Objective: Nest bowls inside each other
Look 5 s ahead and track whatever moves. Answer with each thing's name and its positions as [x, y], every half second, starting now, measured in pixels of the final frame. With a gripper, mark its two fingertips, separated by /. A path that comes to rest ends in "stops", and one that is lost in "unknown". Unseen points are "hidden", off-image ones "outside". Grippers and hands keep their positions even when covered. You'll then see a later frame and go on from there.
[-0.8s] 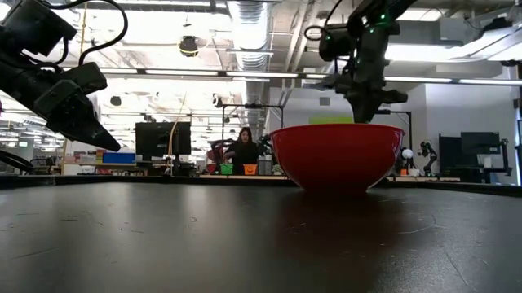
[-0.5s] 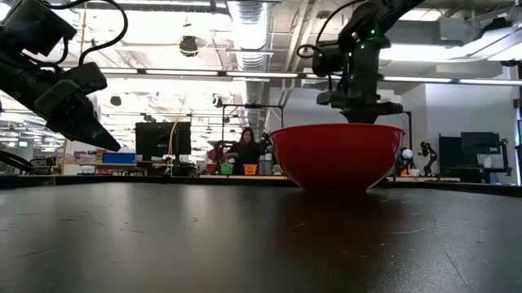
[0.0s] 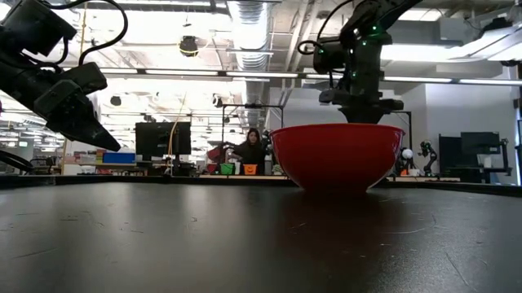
right gripper: [358, 150]/[365, 150] [356, 115]/[370, 117] [311, 42]/[319, 54] [324, 43]/[324, 56] [370, 50]/[367, 59] [390, 74]/[389, 82] [401, 103]/[404, 109] [408, 121]/[410, 124] [409, 126]/[411, 129] stops

